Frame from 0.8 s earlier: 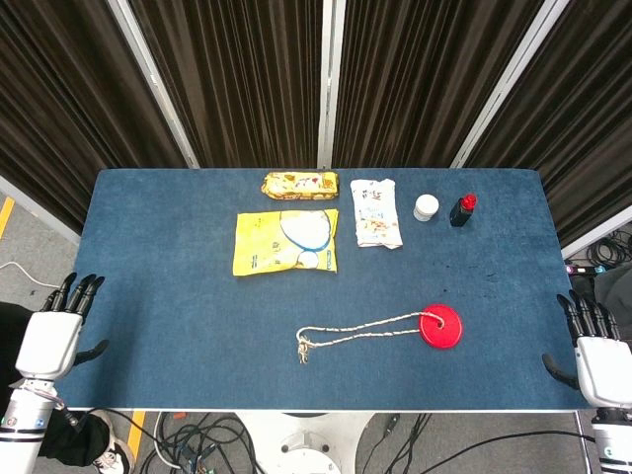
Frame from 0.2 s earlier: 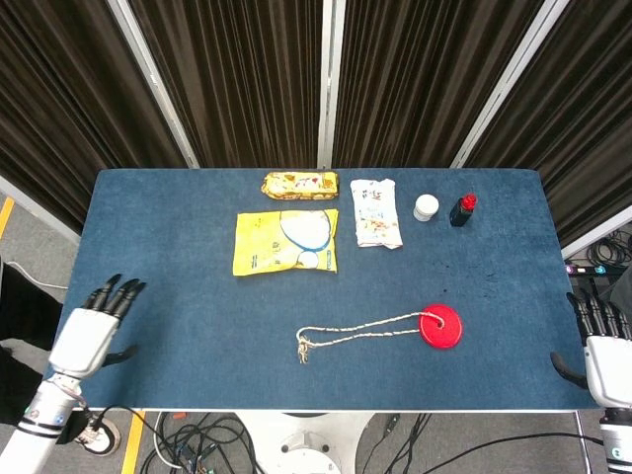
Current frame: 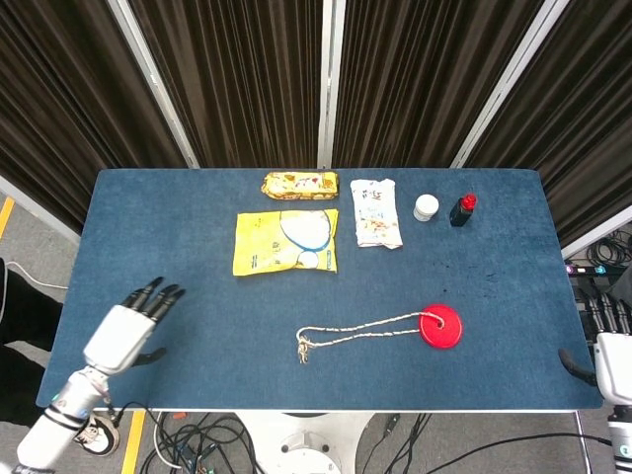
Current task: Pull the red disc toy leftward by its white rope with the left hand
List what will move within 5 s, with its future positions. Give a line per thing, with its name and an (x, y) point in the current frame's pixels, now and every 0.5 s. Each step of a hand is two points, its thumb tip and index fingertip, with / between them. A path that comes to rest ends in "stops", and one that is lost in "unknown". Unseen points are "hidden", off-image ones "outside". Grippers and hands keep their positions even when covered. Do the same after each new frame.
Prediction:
red disc toy: (440, 326) (440, 326) (440, 326) (440, 326) (439, 326) (413, 326) (380, 324) (292, 310) (196, 292) (172, 288) (170, 287)
white rope loop: (359, 332) (359, 332) (359, 332) (359, 331) (356, 330) (336, 328) (305, 318) (215, 289) (120, 269) (125, 266) (157, 271)
left robot hand: (166, 350)/(185, 290) (231, 363)/(266, 322) (274, 369)/(317, 339) (277, 363)/(318, 337) (272, 358)/(311, 333) (264, 349)/(285, 333) (239, 327)/(248, 318) (153, 291)/(160, 280) (57, 274)/(63, 263) (85, 269)/(93, 257) (145, 282)/(161, 250)
right robot hand: (560, 350)/(579, 289) (568, 348)/(590, 287) (575, 348)/(600, 287) (578, 348)/(604, 287) (575, 347)/(600, 287) (571, 347)/(595, 287) (568, 347)/(591, 287) (563, 346)/(585, 287) (561, 345)/(583, 286) stops
human hand: outside outside (6, 262)/(8, 268) (4, 278)/(11, 280) (5, 250)/(11, 254) (7, 268)/(16, 268) (11, 309)/(19, 304) (6, 296)/(12, 298) outside (4, 294)/(10, 298) (2, 301)/(7, 303)

